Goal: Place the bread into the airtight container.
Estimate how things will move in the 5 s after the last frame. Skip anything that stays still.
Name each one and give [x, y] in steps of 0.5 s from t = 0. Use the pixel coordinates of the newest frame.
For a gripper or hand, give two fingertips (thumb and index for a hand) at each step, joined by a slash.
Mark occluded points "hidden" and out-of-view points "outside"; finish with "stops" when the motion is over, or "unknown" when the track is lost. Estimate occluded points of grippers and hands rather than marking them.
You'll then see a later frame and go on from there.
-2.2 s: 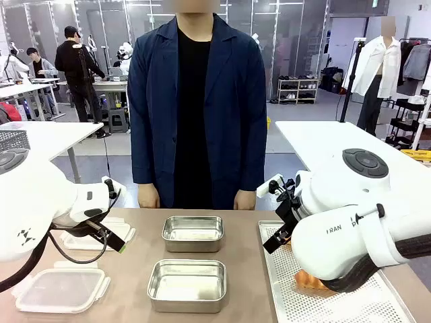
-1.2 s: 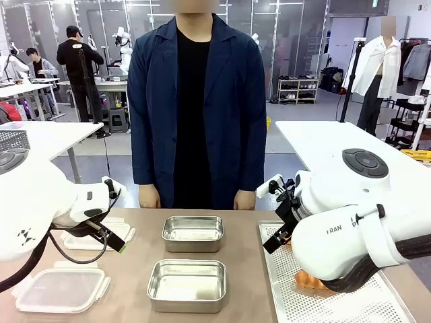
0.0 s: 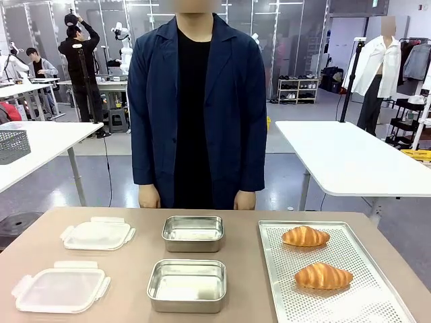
large croissant: [324, 277] [324, 277] [324, 277] [324, 277] [324, 277] [324, 277] [324, 277] [324, 277] [324, 277] [324, 277] [317, 256]
robot's right gripper: outside outside outside outside [360, 177]/[368, 206] [335, 223]/[345, 251] [329, 243]/[335, 269] [322, 257]/[326, 283] [321, 263]/[325, 287] [322, 273]/[324, 285] [319, 258]/[321, 271]

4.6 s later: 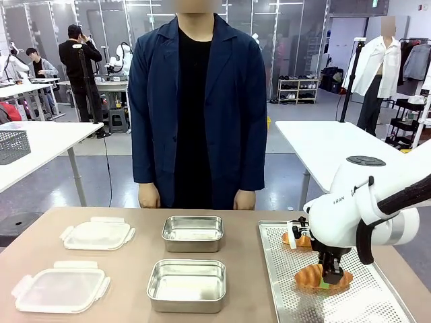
large croissant: [324, 277] [316, 251] [269, 242] [219, 250] [202, 261] [192, 272] [188, 283] stops
human hand on the left: [159, 207]/[154, 213] [159, 207]/[154, 213] [159, 208]/[155, 213] [159, 208]/[154, 214] [158, 209]/[153, 214] [157, 209]/[152, 215] [156, 209]/[152, 214] [157, 208]/[153, 213] [160, 207]/[156, 213] [167, 204]/[163, 210] [157, 197]/[152, 201]
human hand on the right: [235, 209]/[240, 215] [235, 210]/[240, 215] [235, 210]/[240, 215] [234, 210]/[239, 215] [234, 210]/[239, 215] [233, 210]/[238, 215] [233, 210]/[238, 215] [234, 210]/[239, 215] [238, 210]/[242, 215] [247, 208]/[251, 214] [208, 191]/[207, 199]
robot's right gripper: [322, 272]/[324, 285] [316, 249]/[318, 263] [269, 233]/[267, 247] [215, 246]/[210, 260] [197, 257]/[191, 271] [196, 261]/[185, 285] [194, 256]/[182, 283] [195, 255]/[183, 282] [195, 255]/[183, 282] [195, 253]/[183, 281] [248, 199]/[233, 222]

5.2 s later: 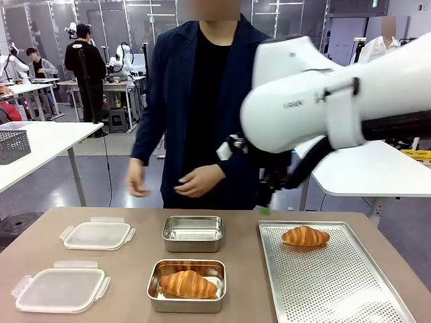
large clear plastic lid: [61, 289] [61, 289] [79, 247] [170, 241] [187, 280] stops
human hand on the left: [148, 193]/[143, 196] [36, 248]/[25, 258] [36, 247]/[36, 254] [132, 229]/[125, 243] [158, 272]/[146, 285] [180, 248]/[164, 280] [158, 235]/[146, 264] [136, 221]/[127, 249] [133, 213]/[127, 232] [143, 208]/[138, 215] [168, 205]/[163, 212]
human hand on the right: [180, 180]/[175, 188] [111, 244]/[112, 264] [124, 226]/[118, 245] [207, 238]/[214, 247] [220, 274]/[231, 285] [202, 251]/[214, 274] [229, 231]/[238, 255] [257, 212]/[262, 235] [261, 201]/[264, 218] [250, 196]/[251, 203] [248, 207]/[252, 212]
robot's right gripper: [278, 191]/[265, 213] [316, 201]/[311, 223] [311, 197]/[306, 219] [304, 199]/[310, 220] [377, 199]/[374, 219] outside outside outside outside outside [391, 189]/[385, 213]

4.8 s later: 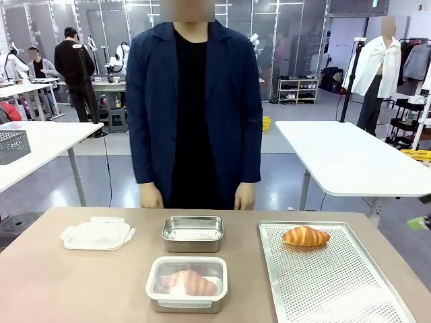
small croissant: [306, 237] [306, 237] [306, 237] [306, 237] [306, 237] [306, 237] [306, 237] [305, 235] [304, 230] [279, 222] [237, 211]
human hand on the left: [162, 207]/[156, 214] [178, 203]/[173, 208] [190, 203]/[186, 208] [173, 202]/[170, 206] [167, 203]/[163, 207] [166, 205]/[161, 209] [166, 204]/[161, 209] [167, 204]/[162, 208] stops
human hand on the right: [237, 208]/[242, 213] [263, 207]/[268, 211] [261, 206]/[265, 210] [246, 208]/[251, 212] [240, 208]/[245, 212] stops
robot's right gripper: [424, 202]/[413, 224] [344, 185]/[342, 210] [318, 201]/[319, 224] [306, 211]/[310, 232] [304, 212]/[309, 233] [302, 216]/[307, 236] [303, 225]/[308, 244] [304, 233]/[308, 247] [303, 235]/[306, 243] [286, 218]/[287, 226] [235, 211]/[233, 220]

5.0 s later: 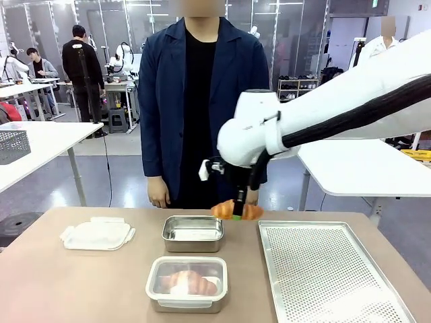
small croissant: [237, 211] [215, 216] [193, 221] [193, 229] [193, 235] stops
small clear plastic lid: [98, 235] [98, 235] [98, 235] [98, 235] [98, 235] [98, 235] [98, 235] [98, 235] [112, 221] [136, 199] [182, 206]
human hand on the left: [169, 203]/[165, 208] [168, 204]/[164, 208] [167, 204]/[162, 209] [165, 204]/[161, 209] [162, 205]/[158, 209] [158, 205]/[154, 209] [153, 206]/[147, 210] [130, 201]/[125, 205] [114, 196]/[112, 201] [111, 193]/[111, 198] [151, 208]/[147, 214]
human hand on the right: [238, 207]/[243, 211] [238, 207]/[243, 211] [238, 207]/[242, 211] [236, 206]/[241, 210] [233, 206]/[237, 210] [228, 206]/[233, 211] [224, 207]/[228, 212] [205, 202]/[207, 209] [185, 195]/[186, 203] [172, 188]/[171, 196] [212, 198]/[214, 205]
robot's right gripper: [235, 211]/[233, 220] [203, 217]/[200, 226] [197, 218]/[192, 231] [197, 215]/[192, 230] [204, 213]/[200, 229] [199, 213]/[195, 229] [199, 213]/[195, 229] [212, 193]/[206, 208] [273, 162]/[260, 171] [381, 122]/[355, 129] [418, 94]/[382, 101]

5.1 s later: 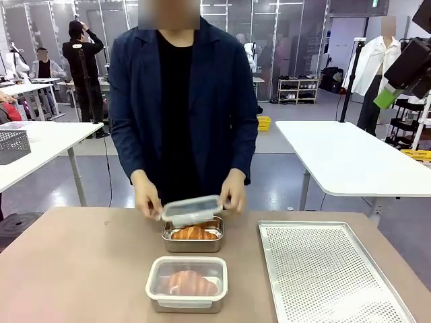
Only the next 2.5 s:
small clear plastic lid: [193, 209] [193, 228] stops
human hand on the left: [161, 212]/[156, 218] [162, 224]/[156, 231] [181, 215]/[181, 235] [180, 221]/[176, 244] [171, 220]/[164, 245] [173, 202]/[168, 212]
human hand on the right: [222, 201]/[226, 207] [221, 227]/[224, 239] [207, 216]/[195, 231] [207, 231]/[197, 244] [214, 229]/[212, 248] [247, 200]/[249, 210]

